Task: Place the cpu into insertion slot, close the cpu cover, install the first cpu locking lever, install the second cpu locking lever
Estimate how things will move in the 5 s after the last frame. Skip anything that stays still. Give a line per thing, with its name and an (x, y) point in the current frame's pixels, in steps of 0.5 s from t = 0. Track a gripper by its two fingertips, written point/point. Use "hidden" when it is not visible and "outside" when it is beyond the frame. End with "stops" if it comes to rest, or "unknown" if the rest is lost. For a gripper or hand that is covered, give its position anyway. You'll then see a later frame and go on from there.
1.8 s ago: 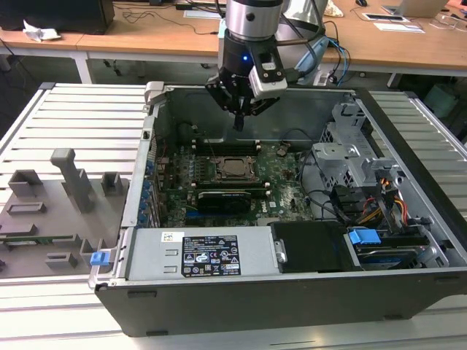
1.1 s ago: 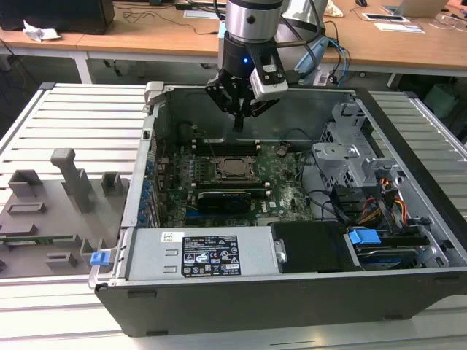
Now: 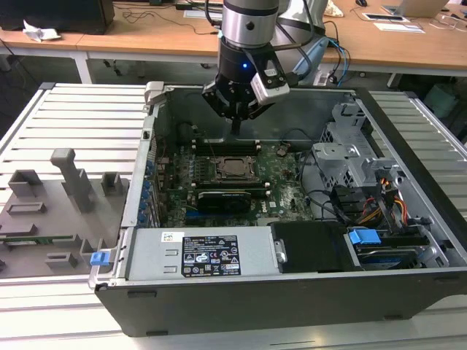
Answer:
gripper: (235, 135)/(234, 135) (233, 136)/(233, 136) (231, 137)/(230, 137) (228, 138)/(228, 138) (226, 139)/(226, 139) (224, 140)/(224, 140) (221, 141)/(221, 141) (214, 143)/(214, 143) (208, 144)/(207, 144) (204, 145)/(203, 145) (200, 144)/(200, 144)

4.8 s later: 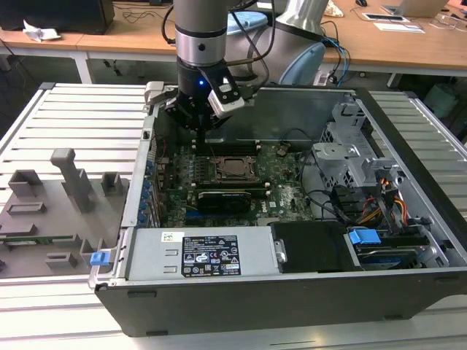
gripper: (201, 145)/(200, 145) (200, 142)/(199, 142) (200, 140)/(200, 140) (202, 140)/(202, 140) (204, 140)/(204, 140) (207, 140)/(206, 140) (207, 140)/(207, 140) (208, 140)/(208, 140) (209, 140)/(209, 140) stops

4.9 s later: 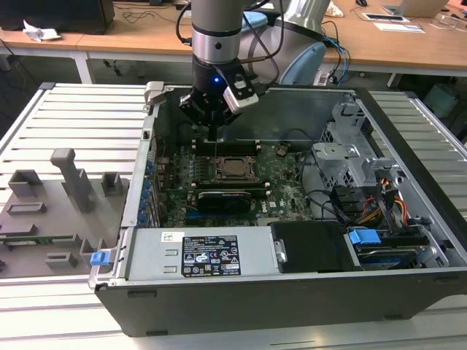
metal CPU locking lever: (216, 144) (222, 147) (228, 149) stops
gripper: (212, 140)/(211, 140) (213, 140)/(213, 140) (214, 140)/(214, 140) (215, 140)/(215, 140) (216, 140)/(216, 140) (217, 140)/(217, 140) (218, 140)/(217, 140) (219, 140)/(219, 140) (223, 141)/(222, 141) stops

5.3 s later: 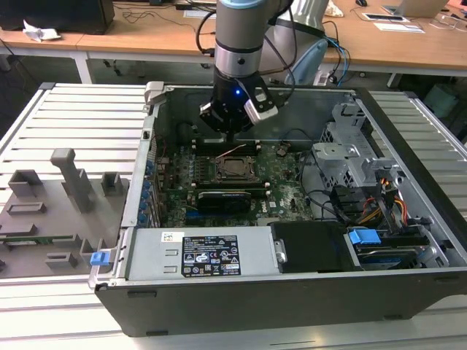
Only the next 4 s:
gripper: (229, 145)/(228, 145) (231, 147)/(231, 147) (234, 147)/(234, 147) (236, 148)/(236, 148) (239, 150)/(239, 150) (241, 152)/(240, 152) (241, 154)/(240, 154) stops

